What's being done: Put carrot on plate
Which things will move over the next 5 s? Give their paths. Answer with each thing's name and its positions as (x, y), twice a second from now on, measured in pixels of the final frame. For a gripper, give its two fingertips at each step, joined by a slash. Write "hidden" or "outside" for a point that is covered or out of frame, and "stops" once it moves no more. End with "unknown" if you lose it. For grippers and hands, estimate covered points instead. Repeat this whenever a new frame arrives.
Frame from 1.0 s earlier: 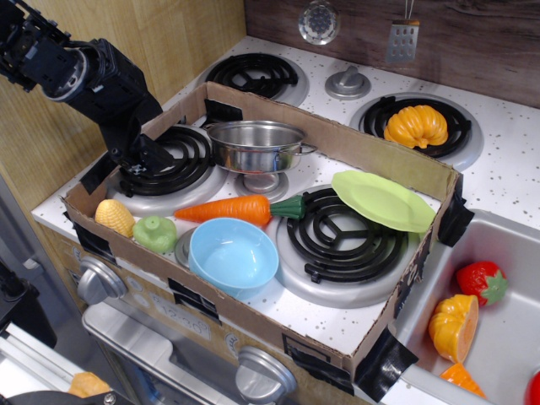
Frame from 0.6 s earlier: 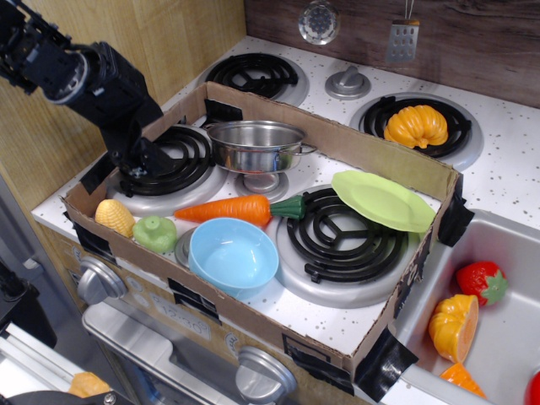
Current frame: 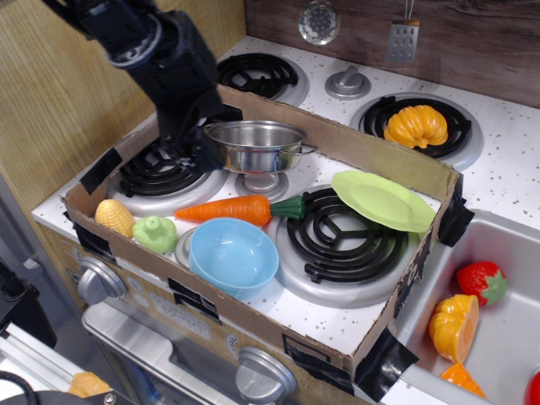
orange toy carrot with green stem: (240, 210) (240, 210) (240, 210) (240, 210) (240, 210) (240, 211) (231, 213) (234, 182) (237, 151) (286, 168) (336, 177)
small steel pot: (256, 147) (256, 147) (256, 147) (256, 147) (256, 147) (251, 146) (248, 146) (246, 143) stops
black robot gripper: (197, 173)/(218, 162) (244, 208)/(265, 197) (263, 208)/(284, 198) (273, 225)/(294, 212) (278, 236)/(297, 219) (282, 233)/(300, 215) (282, 232)/(293, 219) (293, 202)/(302, 189) (304, 172)/(310, 160) (355, 185)/(358, 172) (405, 202)/(406, 188)

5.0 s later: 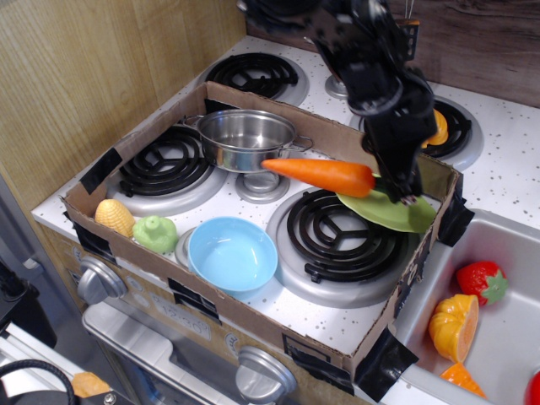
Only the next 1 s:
orange toy carrot with green stem: (336, 177) (357, 167) (385, 173)
black robot gripper: (405, 202)/(406, 188) (416, 217)/(427, 198) (438, 166)/(463, 154)

